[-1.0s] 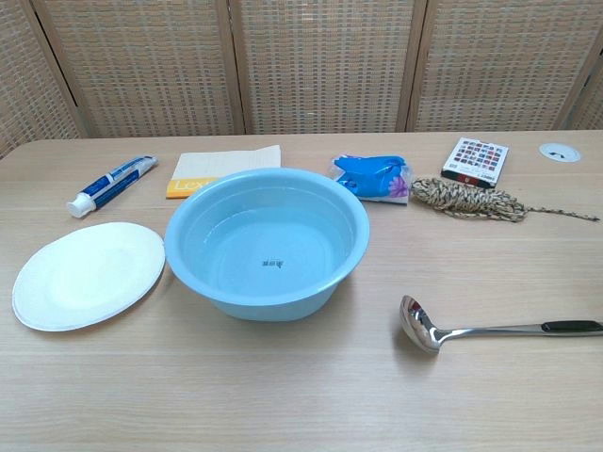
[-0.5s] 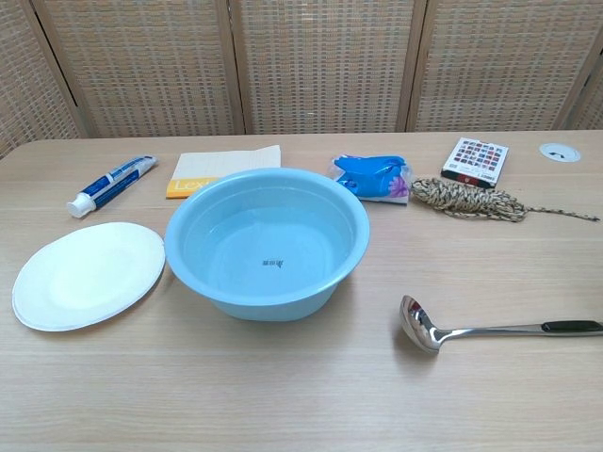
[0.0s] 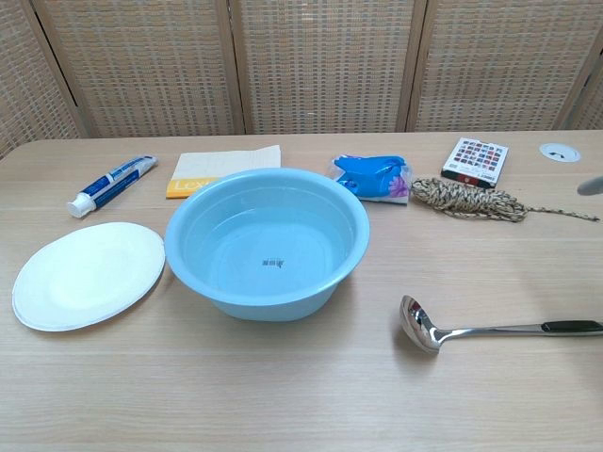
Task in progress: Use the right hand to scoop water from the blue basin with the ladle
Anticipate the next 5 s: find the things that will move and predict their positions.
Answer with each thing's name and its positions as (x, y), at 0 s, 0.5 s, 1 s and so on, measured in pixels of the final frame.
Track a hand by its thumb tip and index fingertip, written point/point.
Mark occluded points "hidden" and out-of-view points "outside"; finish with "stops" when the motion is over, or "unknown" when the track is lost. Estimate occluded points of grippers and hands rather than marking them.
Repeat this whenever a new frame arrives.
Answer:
steel ladle with black handle: (490, 329) (490, 329) (490, 329) (490, 329) (490, 329) (492, 329) (500, 329) (506, 344) (476, 301) (419, 228) (349, 182)
right robot hand: (601, 250)/(579, 190) (569, 329)/(532, 278) (553, 328)/(533, 297) (555, 336)/(536, 309) (552, 340)/(540, 322) (554, 333)/(545, 318) (571, 311)/(558, 295) (578, 309)/(560, 292) (549, 262)/(530, 246) (485, 192)/(469, 180) (406, 152)/(397, 142)

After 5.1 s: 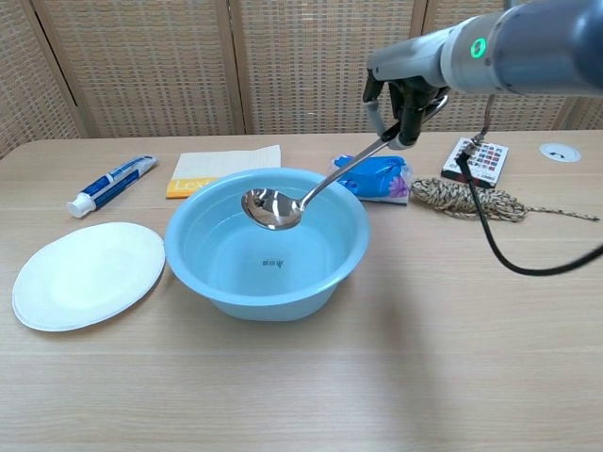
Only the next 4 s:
steel ladle with black handle: (334, 173) (320, 184) (320, 192) (320, 211) (318, 226) (320, 226) (324, 197) (325, 179) (326, 156)
right robot hand: (390, 144)/(383, 135) (368, 148)/(361, 140) (361, 150)/(355, 143) (355, 166)/(345, 160) (358, 187)/(347, 180) (366, 192)/(359, 182) (370, 169)/(363, 159) (372, 149)/(365, 140) (371, 127)/(365, 118)

